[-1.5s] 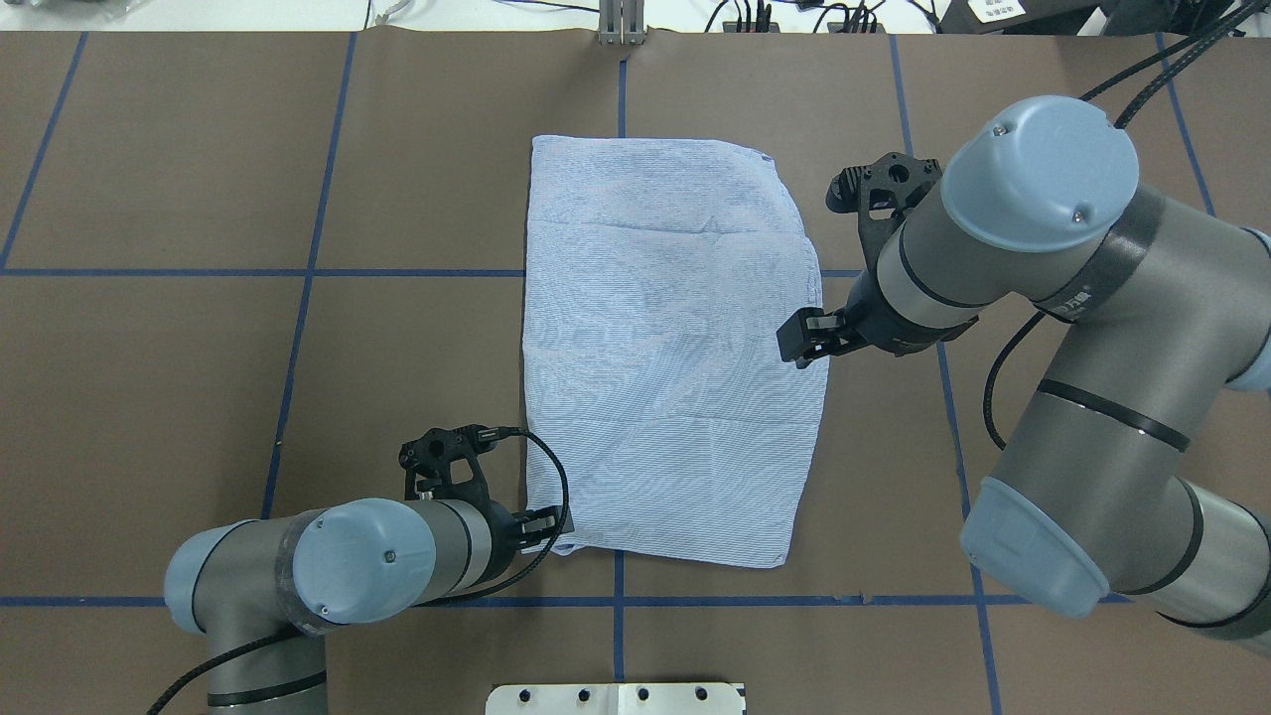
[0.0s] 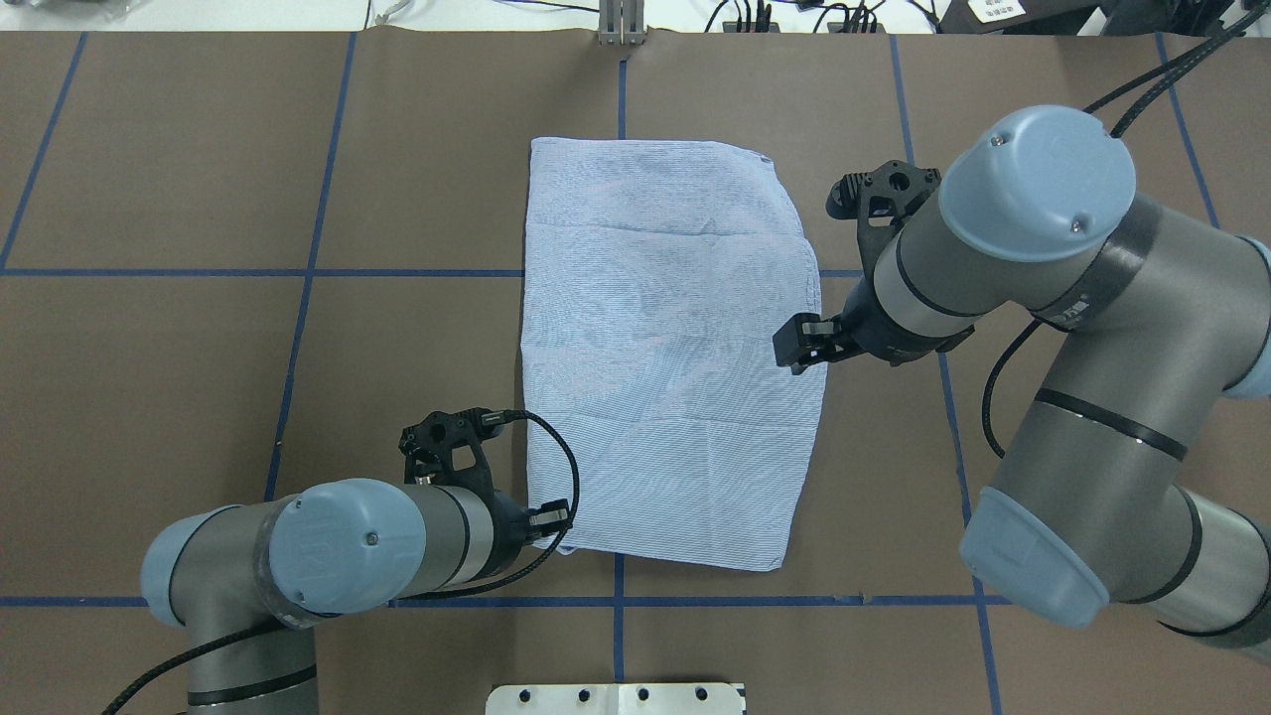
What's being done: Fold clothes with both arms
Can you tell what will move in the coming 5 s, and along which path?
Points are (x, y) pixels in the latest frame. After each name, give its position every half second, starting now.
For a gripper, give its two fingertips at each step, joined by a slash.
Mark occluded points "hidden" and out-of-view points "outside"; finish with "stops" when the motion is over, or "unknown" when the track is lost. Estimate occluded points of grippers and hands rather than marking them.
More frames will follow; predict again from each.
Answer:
robot's right gripper: (787, 373)/(875, 367) (723, 447)/(810, 460) (711, 473)/(790, 504) (712, 480)/(785, 517) (722, 510)/(794, 547) (721, 522)/(793, 557) (721, 523)/(792, 558) (722, 524)/(793, 559) (722, 527)/(791, 560) (734, 534)/(778, 555) (736, 532)/(773, 549)

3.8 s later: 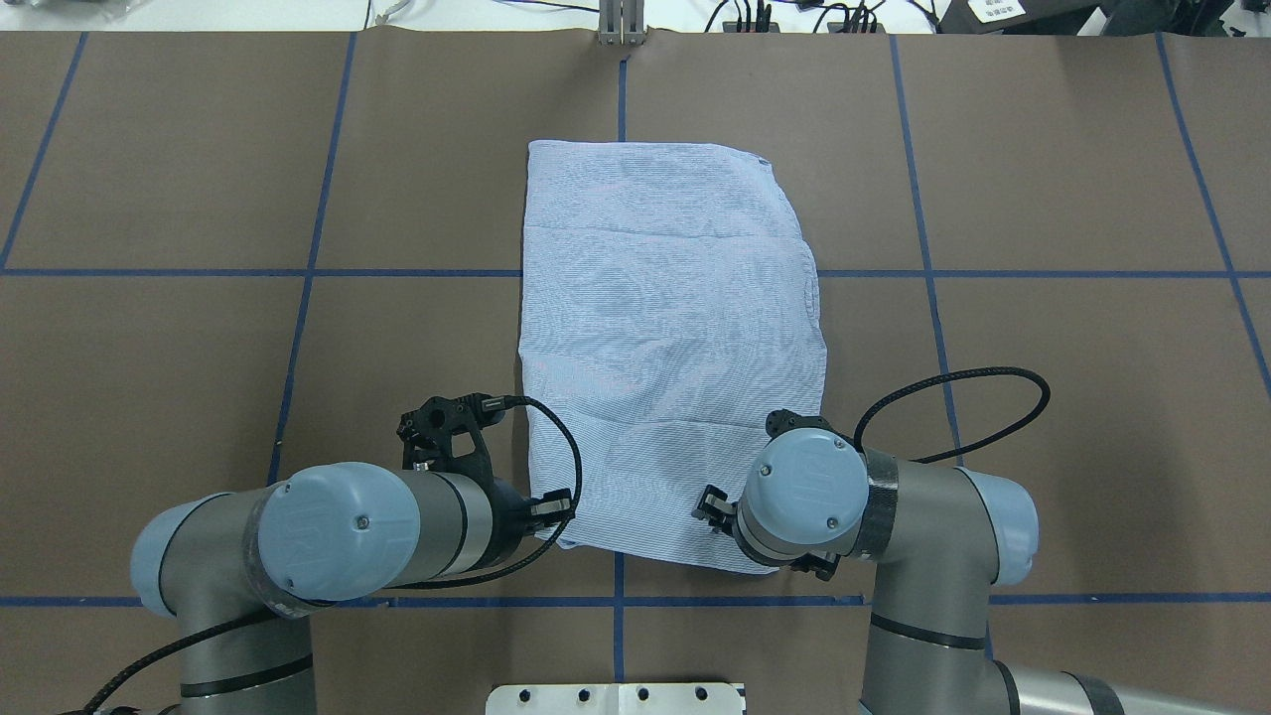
light blue striped garment: (667, 357) (667, 357) (667, 357) (667, 356) (667, 354) (661, 363) (653, 410) (647, 456) (640, 489) (638, 469) (641, 435)
robot's left gripper: (545, 516)/(547, 516) (545, 515)/(546, 515) (544, 514)/(545, 514) (544, 514)/(545, 514) (544, 511)/(545, 511) (541, 524)/(543, 524) (523, 562)/(524, 561) (492, 636)/(494, 636) (478, 684)/(479, 684) (481, 603)/(483, 603) (484, 479)/(485, 479)
robot's right gripper: (722, 526)/(792, 560) (733, 534)/(779, 556) (734, 533)/(776, 553) (748, 534)/(758, 539) (744, 525)/(745, 526) (736, 523)/(737, 523) (747, 563)/(748, 564) (757, 639)/(758, 639) (762, 654)/(763, 655) (770, 565)/(772, 566) (767, 438)/(768, 438)

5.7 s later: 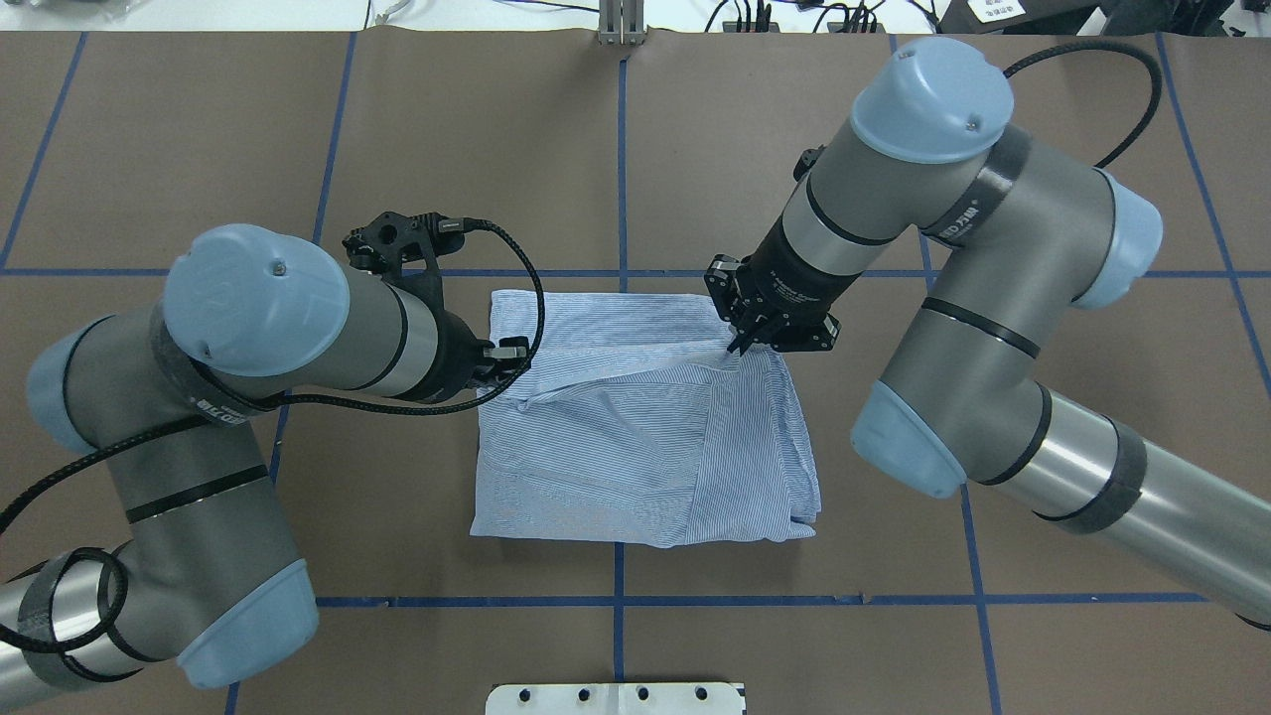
robot's left gripper: (503, 376)/(504, 376) (518, 347)/(519, 347) (521, 320)/(521, 320) (514, 307)/(526, 305) (464, 287)/(532, 272) (427, 279)/(497, 267) (410, 278)/(480, 267) (408, 277)/(479, 265) (408, 276)/(479, 263) (379, 266)/(451, 255) (208, 181)/(280, 190)
robot's right gripper: (734, 347)/(735, 347) (729, 338)/(730, 339) (726, 330)/(727, 330) (723, 313)/(738, 321) (683, 267)/(750, 297) (622, 370)/(697, 389) (597, 389)/(669, 397) (600, 326)/(670, 330) (620, 226)/(689, 229) (643, 175)/(716, 180) (781, 103)/(865, 100)

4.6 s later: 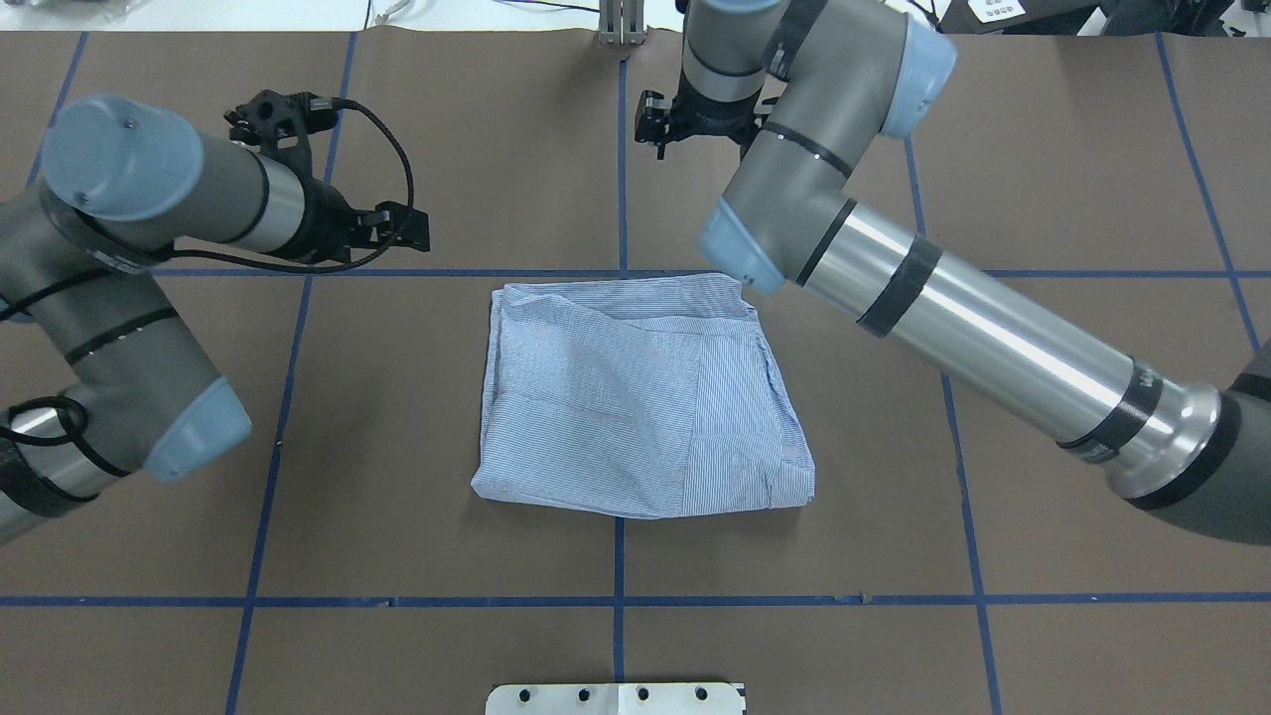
robot's left gripper: (351, 251)/(423, 242) (123, 151)/(196, 168) outside outside outside outside outside outside outside outside outside
robot's right gripper: (667, 152)/(742, 156) (851, 98)/(936, 92) (1116, 120)/(1206, 100) (1261, 171)/outside outside outside outside outside stops

